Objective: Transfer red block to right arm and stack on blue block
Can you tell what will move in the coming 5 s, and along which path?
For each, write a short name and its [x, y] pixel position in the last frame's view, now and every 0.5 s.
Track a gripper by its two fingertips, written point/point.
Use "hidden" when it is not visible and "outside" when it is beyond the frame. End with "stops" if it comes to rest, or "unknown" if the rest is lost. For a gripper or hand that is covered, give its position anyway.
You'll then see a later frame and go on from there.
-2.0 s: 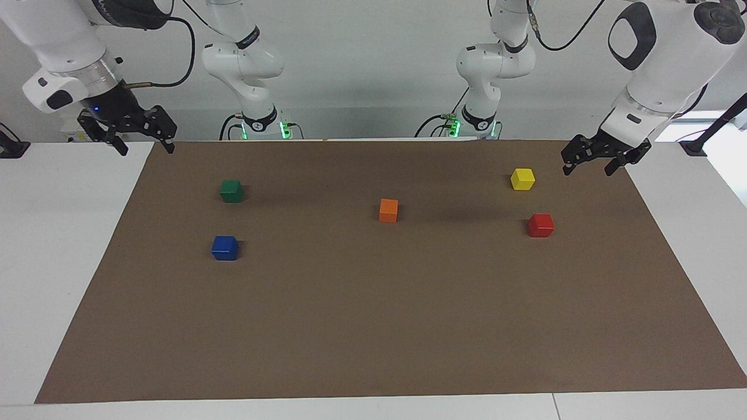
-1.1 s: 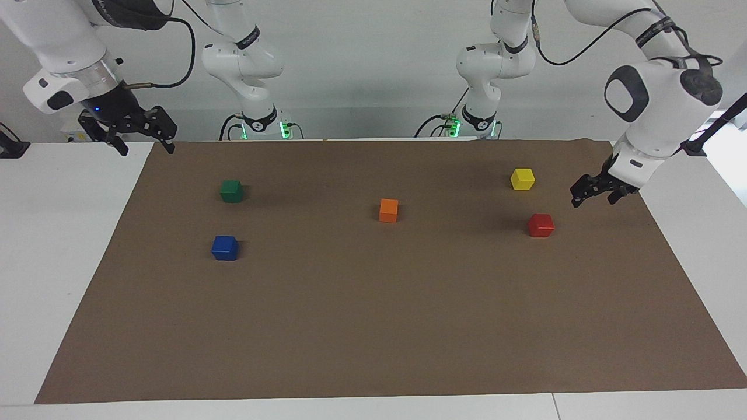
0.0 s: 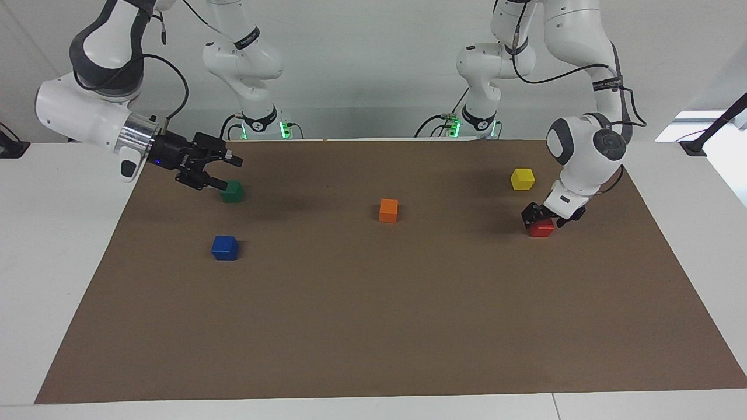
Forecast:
red block: [540, 225] [540, 225] [557, 216] [532, 187] [456, 153] [395, 135] [381, 132] [378, 134] [379, 136] [378, 135] [378, 142]
robot's left gripper: [528, 227]/[558, 226] [525, 228]/[549, 227] [541, 220]/[557, 216] [531, 193]/[542, 183] [449, 166]/[449, 150] [388, 148]/[386, 131] [376, 147]/[373, 130] [374, 149]/[370, 132] [376, 152]/[372, 135] [375, 149]/[371, 132] [382, 143]/[375, 121]
robot's right gripper: [228, 186]/[242, 165] [266, 176]/[265, 148] [306, 162]/[290, 133] [346, 145]/[323, 120] [363, 144]/[338, 123] [378, 147]/[353, 129] [389, 151]/[364, 136] [395, 147]/[369, 132] [395, 135]/[372, 124] [393, 133]/[375, 124] [393, 135]/[377, 127]

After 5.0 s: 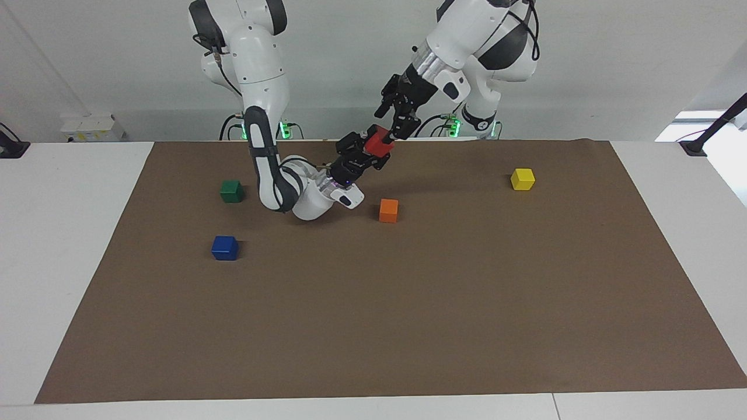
red block: [378, 142] [376, 147] [358, 163] [308, 183] [247, 203] [218, 226] [217, 240] [220, 244] stops
robot's left gripper: [384, 142]/[376, 119] [464, 142]/[450, 114] [550, 161]/[544, 140] [559, 162]/[583, 145] [576, 151]/[613, 141] [573, 163]/[608, 155] [564, 172]/[599, 166] [564, 172]/[599, 166] [553, 171]/[589, 168] stops
robot's right gripper: [393, 136]/[377, 127] [394, 141]/[379, 132] [377, 157]/[366, 145] [318, 180]/[321, 168] [244, 208]/[260, 201] [208, 230]/[228, 228] [212, 243]/[232, 243] [216, 246]/[235, 247] [216, 246]/[235, 247] [210, 242]/[241, 245] [185, 229]/[222, 229]

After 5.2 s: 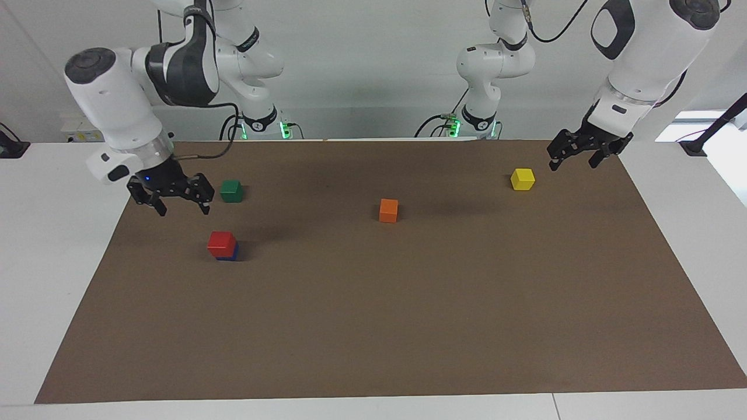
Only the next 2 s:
robot's right gripper: [166, 212]/[206, 211] [151, 151]/[193, 149] [134, 135]/[176, 134] stops

